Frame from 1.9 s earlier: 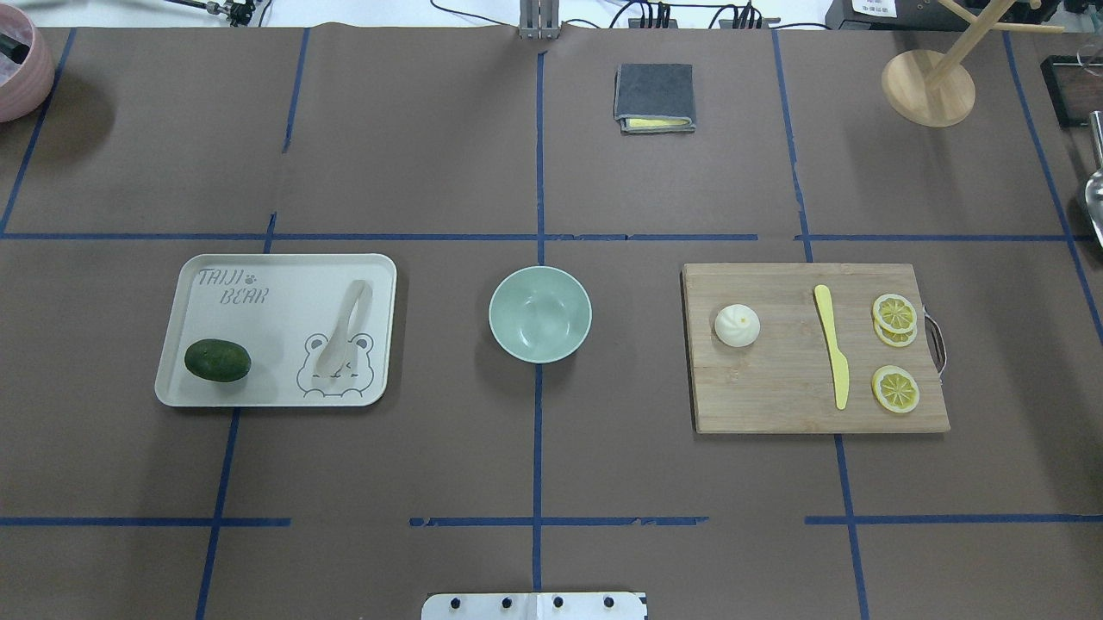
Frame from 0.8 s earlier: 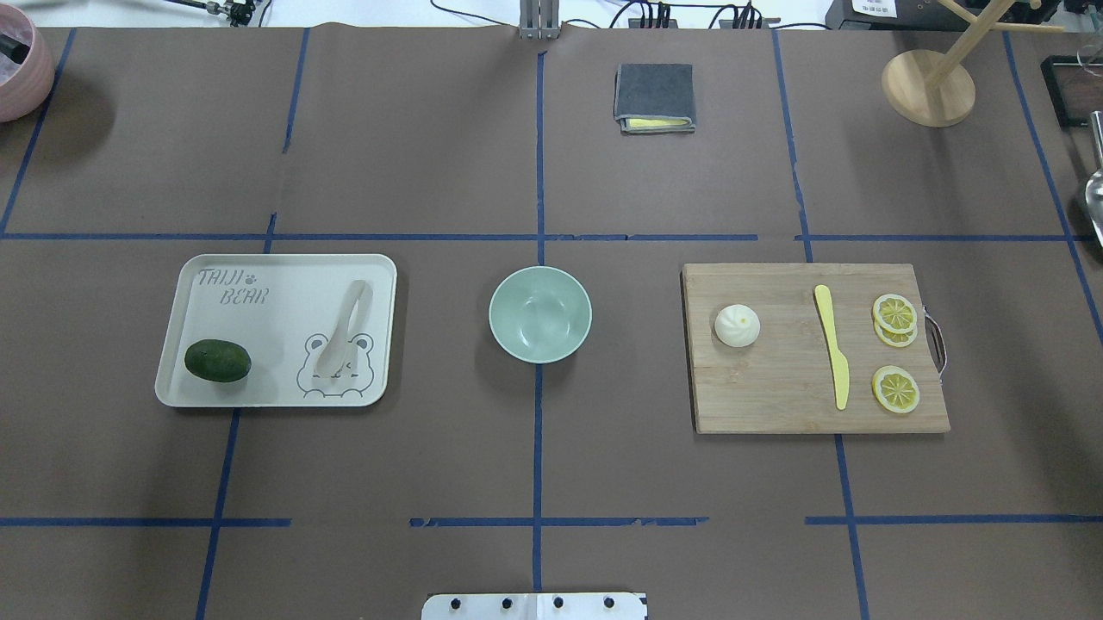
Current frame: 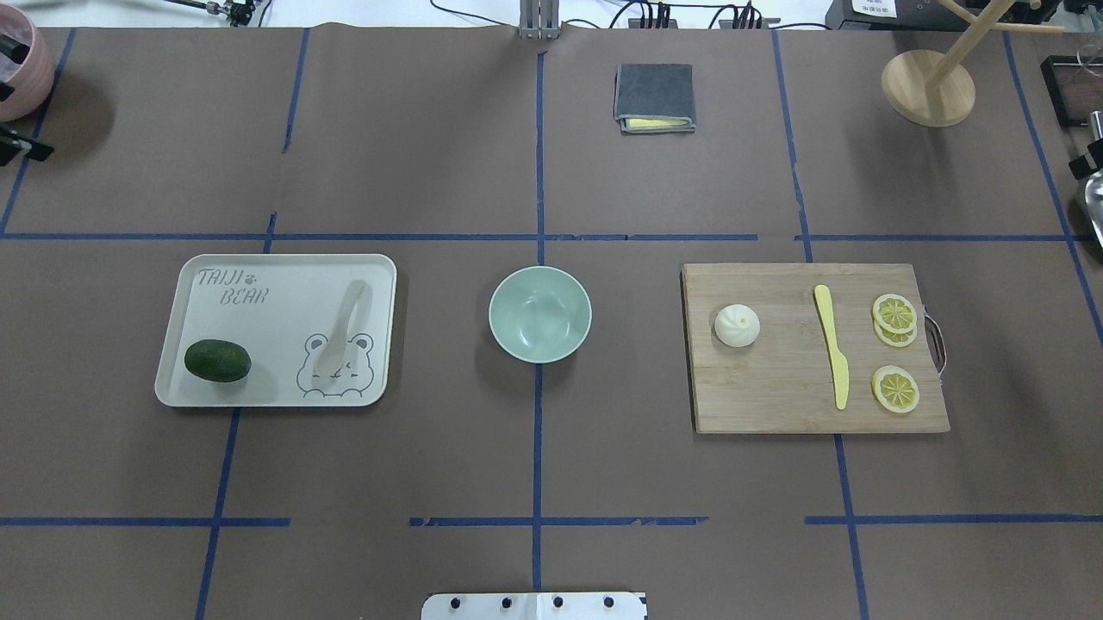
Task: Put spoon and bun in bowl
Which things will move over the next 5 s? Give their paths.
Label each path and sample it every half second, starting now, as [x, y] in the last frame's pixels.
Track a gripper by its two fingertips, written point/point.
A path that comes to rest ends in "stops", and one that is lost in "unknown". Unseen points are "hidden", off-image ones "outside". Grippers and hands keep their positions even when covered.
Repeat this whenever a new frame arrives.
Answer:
white ceramic spoon: [341, 331] [341, 331] [341, 331] [341, 331] [341, 331] [341, 331] [341, 331] [341, 331] [344, 327] [383, 306] [465, 281]
robot's left gripper: [7, 99]/[42, 155] [119, 107]/[159, 153] [212, 167]/[263, 201] [277, 258]/[335, 278] [339, 317]/[391, 326] [333, 311]/[382, 322] [326, 303]/[371, 313] [333, 306]/[368, 314] [350, 308]/[360, 310] [388, 282]/[399, 281] [453, 261]/[465, 256]
robot's right gripper: [1081, 170]/outside [1069, 177]/outside [1075, 187]/outside [1077, 189]/outside stops

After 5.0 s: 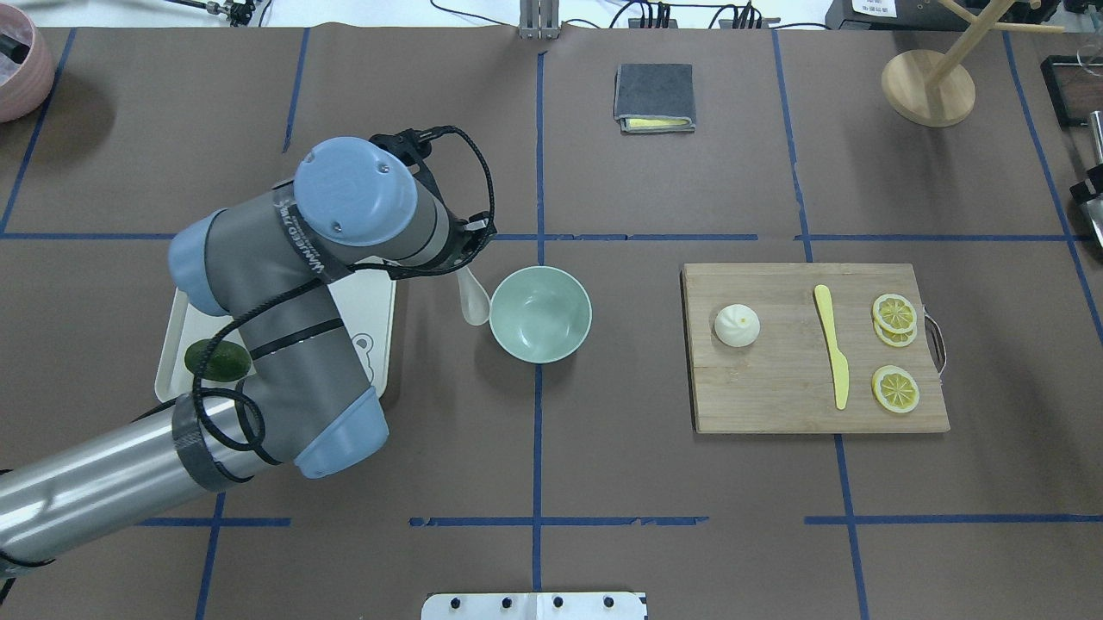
white ceramic spoon: [465, 281] [513, 299] [524, 307] [530, 313] stops
robot's left gripper: [453, 261]/[465, 256] [505, 279]/[515, 273] [518, 301]/[528, 295] [516, 310]/[537, 301] [464, 303]/[531, 292] [324, 209]/[394, 232] [38, 99]/[107, 141] outside outside outside outside
robot's right gripper: [1080, 195]/outside [1080, 195]/outside [1080, 195]/outside [1080, 195]/outside [1078, 192]/outside [1026, 188]/[1084, 165] [935, 190]/[992, 168] [841, 199]/[902, 182] [780, 249]/[844, 232] [771, 285]/[835, 267] [721, 305]/[778, 287]

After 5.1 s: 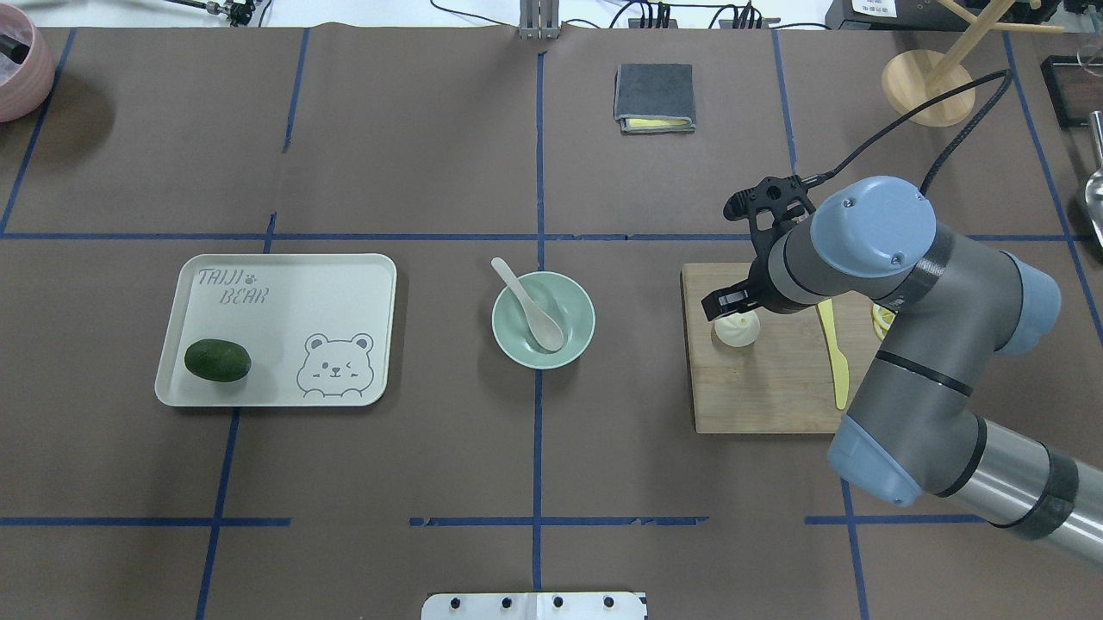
white steamed bun: [738, 325] [738, 325] [738, 325] [738, 325] [688, 309] [618, 305] [548, 312] [555, 322] stops
robot's right gripper: [718, 308]/[773, 291] [719, 319]/[766, 305] [723, 326]/[756, 315] [728, 327]/[749, 320] [707, 310]/[713, 309] [600, 285]/[606, 284] [542, 306]/[546, 306] [530, 313]/[558, 310] [522, 278]/[589, 269] [682, 193]/[746, 171] [940, 157]/[997, 125]

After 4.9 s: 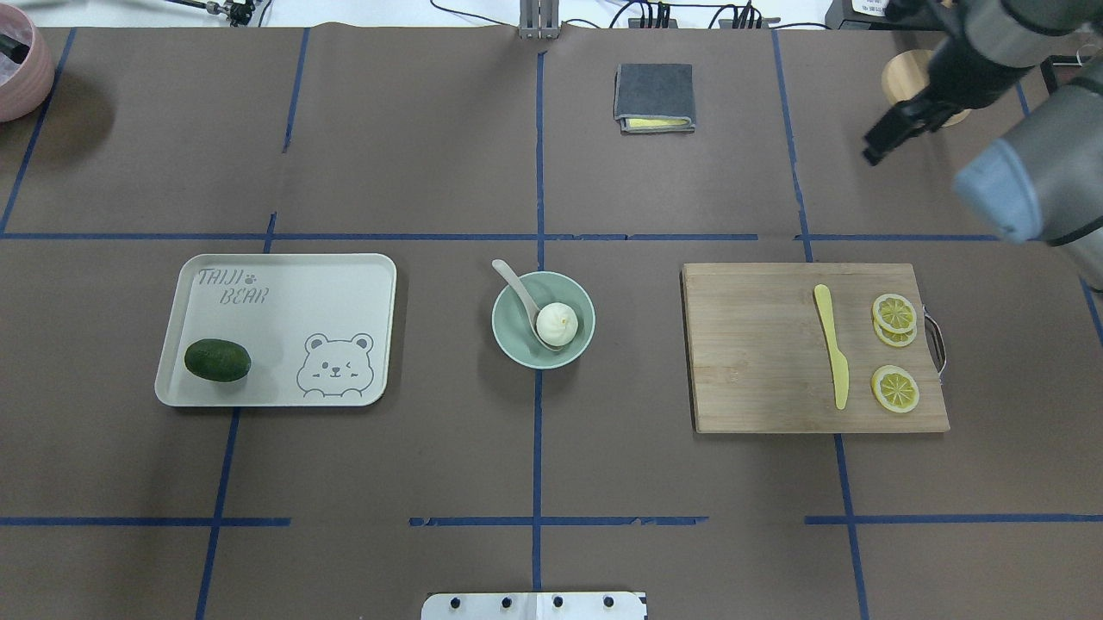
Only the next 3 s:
robot's right gripper: [862, 160]/[919, 129] outside outside outside stops

